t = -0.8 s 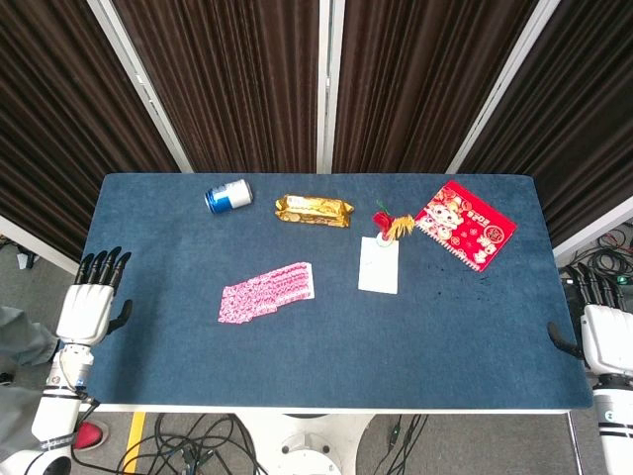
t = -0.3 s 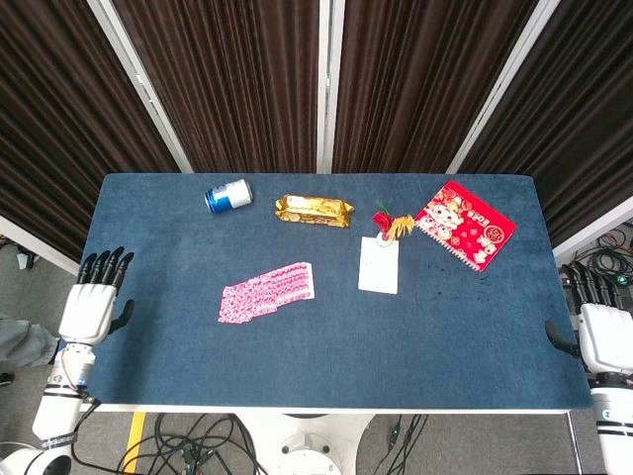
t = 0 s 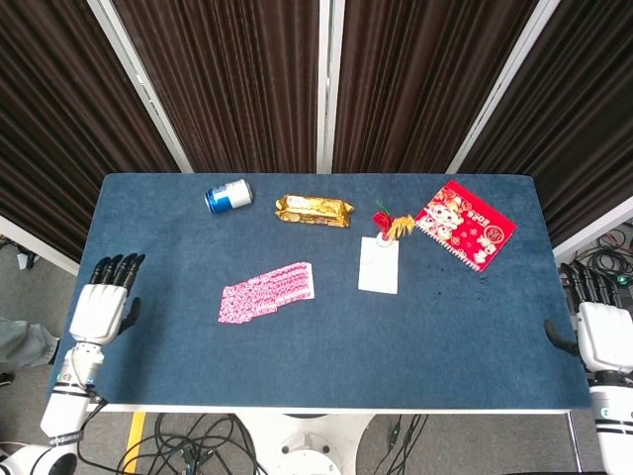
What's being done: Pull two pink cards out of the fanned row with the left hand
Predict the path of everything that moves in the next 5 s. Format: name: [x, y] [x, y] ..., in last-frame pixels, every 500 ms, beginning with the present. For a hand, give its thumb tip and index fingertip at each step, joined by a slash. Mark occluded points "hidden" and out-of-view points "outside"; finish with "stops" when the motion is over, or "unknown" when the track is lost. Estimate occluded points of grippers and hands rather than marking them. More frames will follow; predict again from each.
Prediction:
pink patterned playing card: [231, 305] [231, 305] [231, 305] [231, 305] [231, 305] [228, 307] [219, 311] [213, 314] [213, 314] [209, 315] [198, 322]
left robot hand: [137, 298]/[144, 255] [167, 323]/[183, 285] [198, 332]/[217, 300] [209, 328]/[230, 297] [214, 325]/[234, 296] [212, 326]/[232, 298] [204, 331]/[221, 305] [196, 331]/[213, 304] [201, 329]/[217, 302] [198, 331]/[215, 304] [185, 338]/[204, 310]
right robot hand: [547, 321]/[563, 264] [549, 321]/[565, 264] [558, 316]/[578, 260] [557, 317]/[576, 260] [559, 317]/[578, 261] [558, 317]/[577, 261] [555, 318]/[573, 261] [552, 318]/[569, 261] stops

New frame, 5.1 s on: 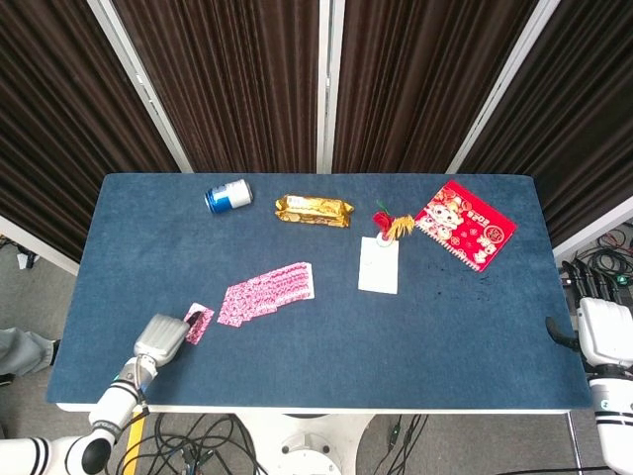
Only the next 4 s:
pink patterned playing card: [195, 324] [183, 329] [176, 332] stops
pink patterned playing card: [232, 307] [232, 307] [232, 307] [232, 307] [231, 306] [218, 295] [201, 281] [194, 275] [193, 274]
left robot hand: [182, 339]/[201, 312] [175, 338]/[194, 310] [187, 333]/[206, 304] [215, 327]/[234, 300] [218, 327]/[236, 302] [205, 317]/[223, 292] [189, 303]/[205, 278] [183, 292]/[199, 263] [183, 286]/[200, 253]

